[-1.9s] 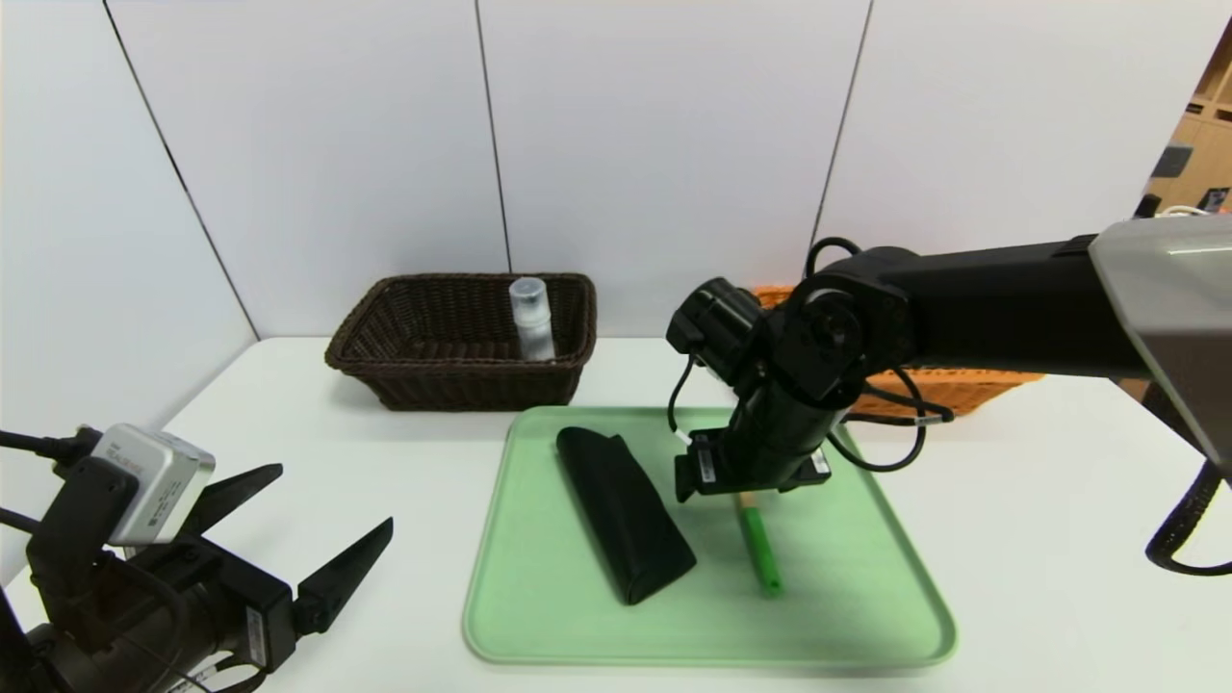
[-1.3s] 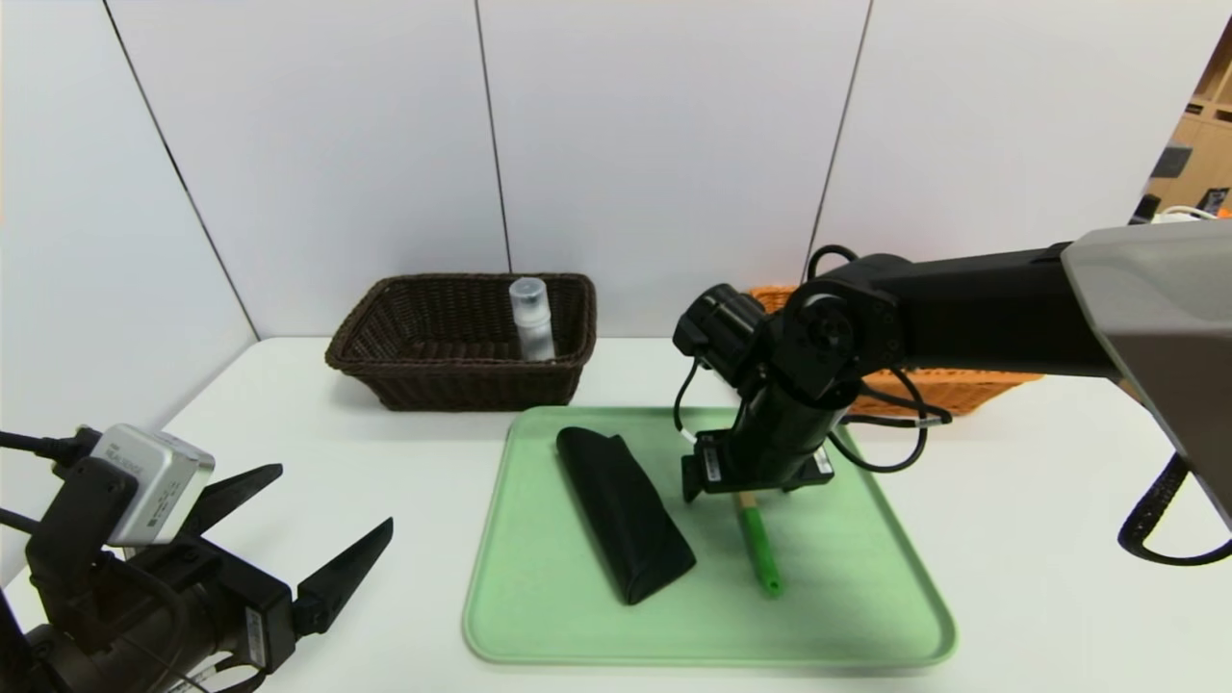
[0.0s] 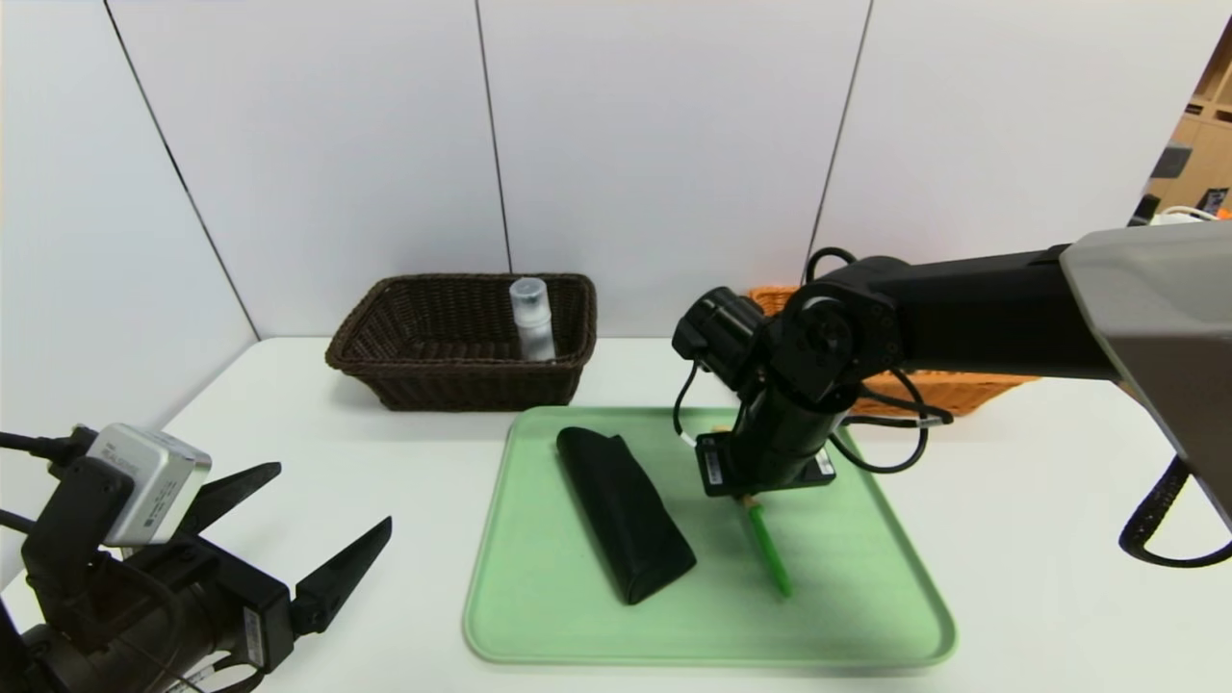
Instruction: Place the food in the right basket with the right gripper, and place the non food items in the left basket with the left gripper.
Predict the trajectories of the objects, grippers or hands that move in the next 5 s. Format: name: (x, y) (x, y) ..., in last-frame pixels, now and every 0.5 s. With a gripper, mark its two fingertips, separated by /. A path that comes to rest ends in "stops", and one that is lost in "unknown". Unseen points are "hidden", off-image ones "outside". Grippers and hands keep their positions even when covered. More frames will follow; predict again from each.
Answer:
pasta spoon with green handle: (751, 506) (747, 449) (744, 391) (727, 332) (681, 279) (637, 244) (593, 226) (557, 231) (548, 268) (547, 306) (551, 314)
robot's right gripper: (746, 497)/(748, 497) (749, 461)/(751, 460) (753, 373)/(756, 373) (714, 316)/(717, 316) (671, 267)/(674, 267) (627, 236)/(630, 235) (583, 217)/(586, 217) (546, 232)/(548, 232) (544, 254)/(547, 253) (526, 272)/(566, 256) (516, 279)/(580, 253)

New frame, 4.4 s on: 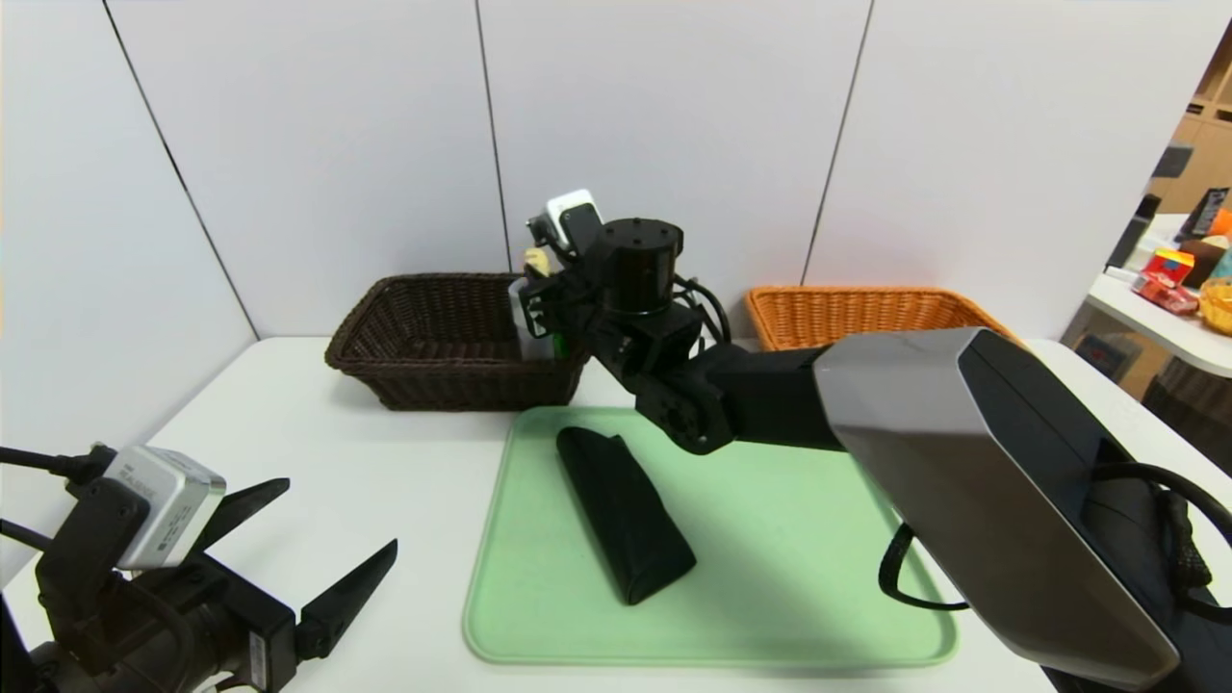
robot's left gripper: (290, 490)/(393, 547) (290, 490)/(393, 546) (291, 491)/(393, 547) (293, 491)/(395, 548) (293, 490)/(395, 545) (293, 486)/(395, 541) (296, 486)/(398, 543) (299, 488)/(401, 546) (313, 470)/(416, 530) (361, 438)/(470, 487) (436, 425)/(549, 464)
robot's right gripper: (531, 269)/(562, 257) (516, 275)/(577, 252) (531, 297)/(603, 265) (543, 281)/(621, 250) (535, 207)/(623, 177) (562, 236)/(655, 196) (652, 343)/(745, 285) (746, 469)/(837, 403) (774, 515)/(863, 445) (787, 529)/(877, 458) (801, 535)/(892, 462)

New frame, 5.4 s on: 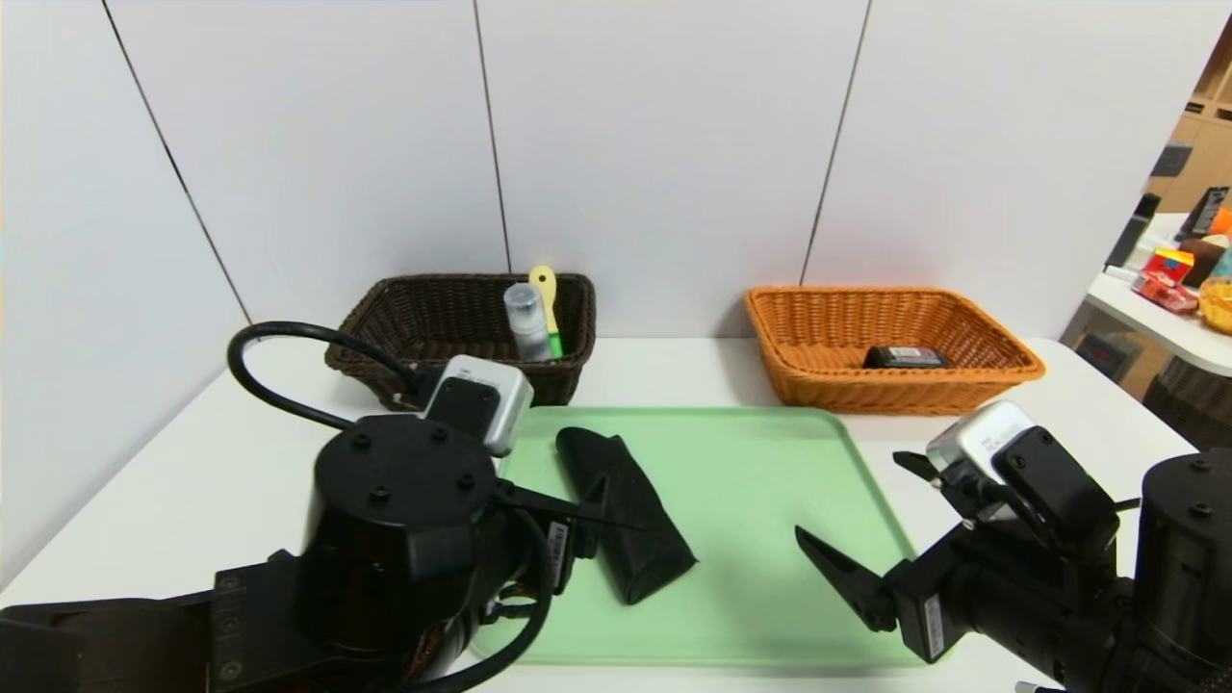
black glasses case: (624, 514) (624, 514) (624, 514) (624, 514) (624, 514) (624, 514) (623, 514) (619, 515) (614, 515) (619, 515) (608, 478)
robot's left gripper: (493, 451)/(607, 484) (517, 450)/(634, 464) (522, 467)/(644, 457) (544, 529)/(671, 506) (570, 516)/(685, 488) (572, 503)/(675, 474) (577, 509)/(672, 482) (564, 517)/(653, 489) (585, 516)/(628, 503) (603, 507)/(635, 499) (596, 444)/(630, 437)
robot's right gripper: (809, 537)/(901, 465) (827, 551)/(920, 477) (834, 551)/(928, 476) (846, 553)/(941, 477) (855, 554)/(951, 477) stops

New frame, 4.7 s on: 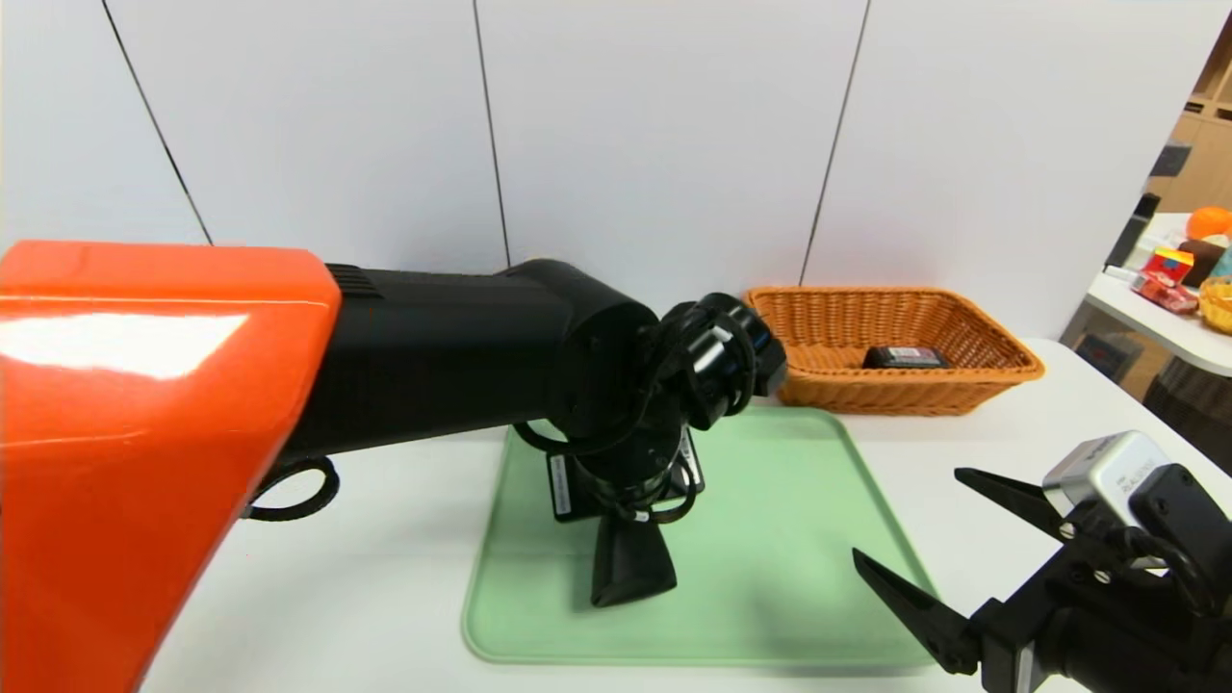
black glasses case: (626, 514) (593, 447) (535, 362) (476, 275) (453, 258) (433, 246) (416, 239) (419, 268) (423, 298) (427, 323) (430, 331)
robot's left gripper: (608, 484)/(641, 477) (576, 406)/(612, 400) (524, 309)/(564, 304) (465, 207)/(504, 201) (414, 176)/(449, 171) (402, 174)/(434, 170) (400, 191)/(429, 187) (411, 211)/(436, 207) (413, 235)/(437, 232) (415, 254)/(438, 252) (417, 279)/(440, 277)

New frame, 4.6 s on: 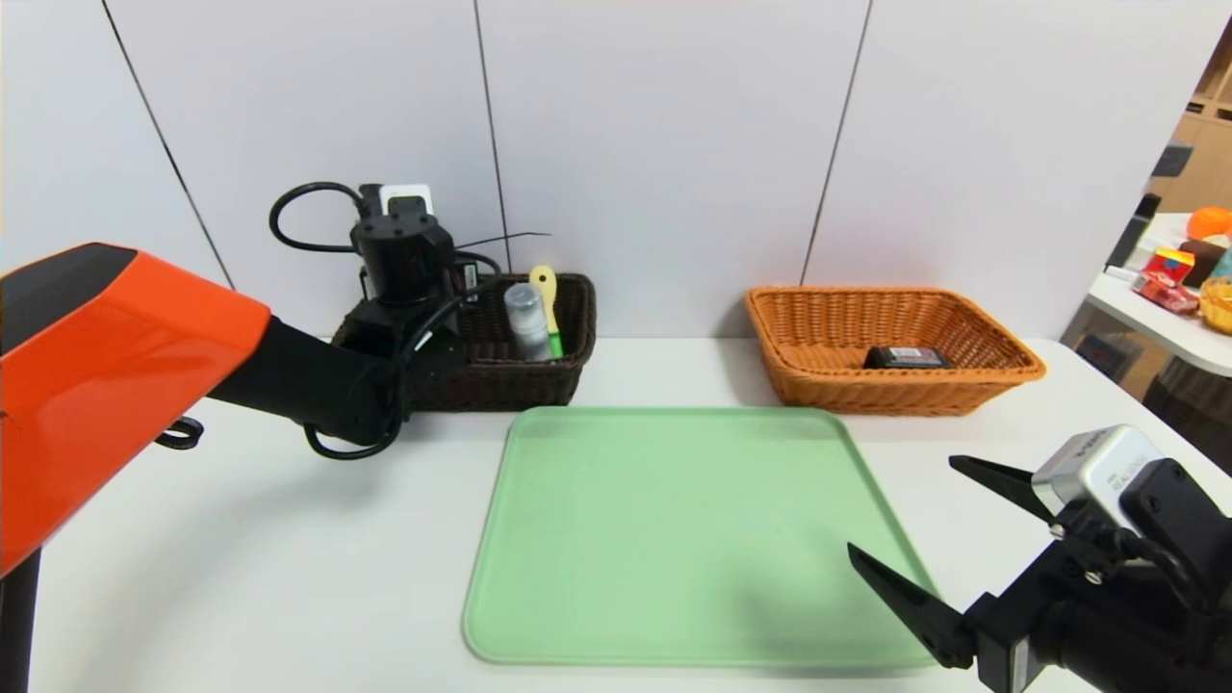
black glasses case: (427, 327) (430, 331) (433, 336) (435, 338) (435, 337) (435, 335) (439, 330) (445, 332) (453, 339) (460, 347) (462, 348)
robot's left gripper: (415, 260)/(439, 258) (417, 282)/(440, 280) (417, 284)/(440, 282) (394, 287)/(454, 283) (382, 286)/(457, 281) (366, 278)/(450, 273) (353, 263)/(443, 257) (342, 241)/(438, 236) (331, 224)/(433, 219) (301, 230)/(411, 224) (268, 231)/(386, 225)
robot's right gripper: (859, 554)/(955, 470) (855, 552)/(950, 468) (849, 549)/(944, 465) stops

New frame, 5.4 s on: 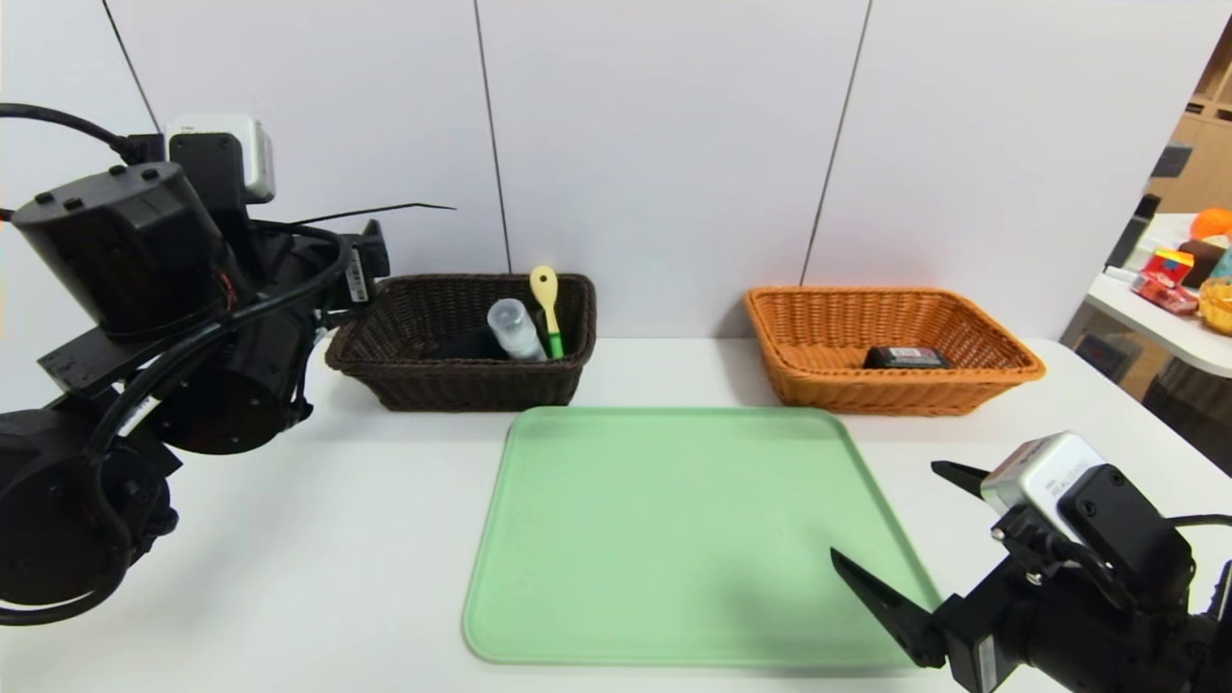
robot's left gripper: (246, 233)/(373, 228) (201, 237)/(340, 230) (163, 255)/(312, 245) (108, 282)/(268, 270) (44, 310)/(214, 292) outside/(164, 319) outside/(85, 344) outside/(33, 399) outside/(10, 445) outside/(69, 435) outside/(57, 439)
robot's right gripper: (843, 559)/(938, 475) (849, 554)/(946, 472) (866, 553)/(966, 474) (895, 545)/(1002, 472) (932, 521)/(1047, 461) (977, 502)/(1103, 455) (1031, 497)/(1169, 461) (1107, 515)/outside (1172, 542)/outside (1176, 548)/outside (1204, 541)/outside

